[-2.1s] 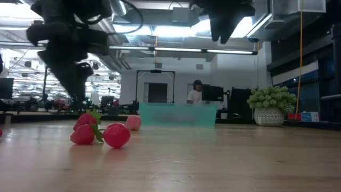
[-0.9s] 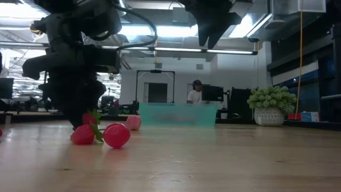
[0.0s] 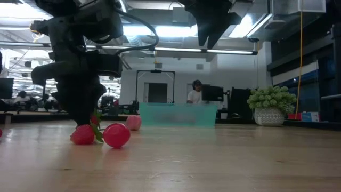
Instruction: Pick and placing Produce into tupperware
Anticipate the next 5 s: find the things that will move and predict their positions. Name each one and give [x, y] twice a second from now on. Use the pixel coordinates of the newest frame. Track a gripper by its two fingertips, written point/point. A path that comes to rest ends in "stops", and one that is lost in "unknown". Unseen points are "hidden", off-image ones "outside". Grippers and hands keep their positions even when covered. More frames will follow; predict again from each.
red strawberry with green leaves: [87, 122] [103, 92] [137, 55] [154, 60] [165, 98] hidden hidden hidden hidden hidden hidden
robot's left gripper: [90, 131]/[85, 132] [103, 97]/[100, 94] [144, 56]/[144, 52] [159, 56]/[162, 53] [166, 99]/[170, 97] [162, 108]/[166, 107] [158, 110]/[162, 110] [157, 112]/[160, 112] [156, 113]/[161, 112] [155, 99]/[160, 98] [149, 62]/[151, 57]
robot's right gripper: [202, 47]/[209, 50] [204, 36]/[211, 38] [212, 8]/[219, 12] [212, 7]/[219, 12] [212, 7]/[219, 12] [213, 8]/[220, 12] [213, 8]/[220, 12] [213, 8]/[220, 12] [213, 7]/[219, 12] stops

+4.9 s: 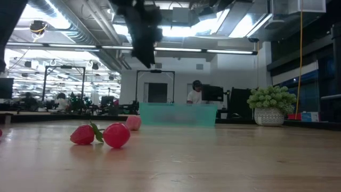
robot's left gripper: [150, 69]/[153, 65] [132, 42]/[131, 35] [105, 23]/[98, 12] [57, 42]/[45, 28] [2, 46]/outside outside outside outside [9, 119]/outside [9, 117]/outside [15, 126]/outside
robot's right gripper: [211, 8]/[218, 13] [209, 8]/[216, 13] [208, 8]/[215, 13] [207, 7]/[214, 13] [205, 9]/[212, 14] [201, 15]/[209, 19] [238, 35]/[244, 40] [224, 58]/[229, 67] [213, 47]/[216, 59] stops

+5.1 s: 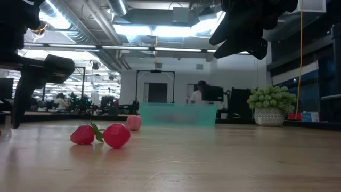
red strawberry with green leaves: [0, 133] [0, 133] [0, 126] [11, 127] [10, 126] [12, 126] [15, 126] [17, 126] [25, 125] [107, 83] [162, 63]
robot's left gripper: [16, 125]/outside [13, 133]/outside outside [14, 134]/outside [26, 134]/outside [37, 129]/outside [41, 139]/outside [40, 138]/outside [41, 137]/[12, 139] [110, 92]/[97, 90] [166, 65]/[164, 61]

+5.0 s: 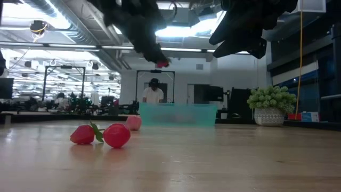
red strawberry with green leaves: [162, 63] [167, 85] hidden hidden hidden hidden hidden hidden hidden hidden hidden
robot's left gripper: [166, 65]/[164, 61] [170, 97]/[171, 95] [160, 111]/[161, 110] [156, 114]/[158, 113] [160, 100]/[162, 98] [141, 71]/[141, 65] [111, 31]/[108, 21] [83, 12]/outside [83, 30]/[76, 18] [85, 38]/[79, 27] [87, 38]/[81, 27]
robot's right gripper: [211, 44]/[214, 56] [211, 45]/[215, 57] [212, 46]/[215, 57] [212, 46]/[215, 58] [212, 46]/[215, 58] [210, 43]/[214, 56] [193, 29]/[198, 45] [163, 32]/[167, 60] [133, 78]/[145, 94] [122, 132]/[137, 136] [113, 125]/[130, 131]

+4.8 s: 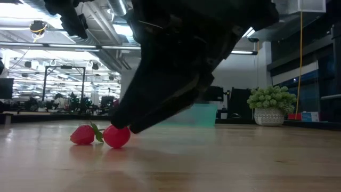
round red cherry: [117, 135] [117, 135] [117, 135] [119, 135] [124, 134] [129, 112] [141, 66] [163, 54] [181, 76] [191, 89] hidden
robot's left gripper: [85, 38]/[79, 27] [87, 38]/[81, 27] [87, 38]/[81, 27] [87, 38]/[81, 27] [87, 38]/[81, 27] [87, 38]/[81, 27] [87, 38]/[81, 27] [87, 38]/[81, 27] [94, 41]/[90, 34] [104, 37]/[100, 29] [104, 37]/[100, 30]
robot's right gripper: [114, 125]/[131, 132] [111, 129]/[130, 133] [104, 143]/[124, 144] [108, 146]/[127, 142] [113, 145]/[127, 142] [116, 144]/[125, 143] [131, 60]/[138, 64] [153, 49]/[158, 52] [177, 79]/[181, 81] [180, 89]/[184, 91] [192, 108]/[195, 109]

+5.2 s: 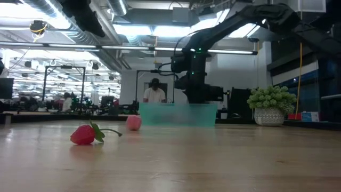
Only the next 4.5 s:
robot's left gripper: [104, 37]/[100, 30] [103, 37]/[100, 30] [103, 37]/[100, 30] [101, 39]/[98, 32] [101, 39]/[98, 32] [97, 41]/[93, 35] [85, 47]/[81, 40] [90, 55]/[87, 45] [97, 61]/[92, 54] [99, 62]/[93, 54]
robot's right gripper: [192, 111]/[196, 111] [192, 116]/[197, 116] [185, 95]/[192, 96] [190, 67]/[196, 71] [191, 28]/[194, 35] [176, 3]/[179, 16] [156, 30]/[165, 43] [181, 56]/[184, 62] [165, 85]/[168, 91] [91, 66]/[105, 79]

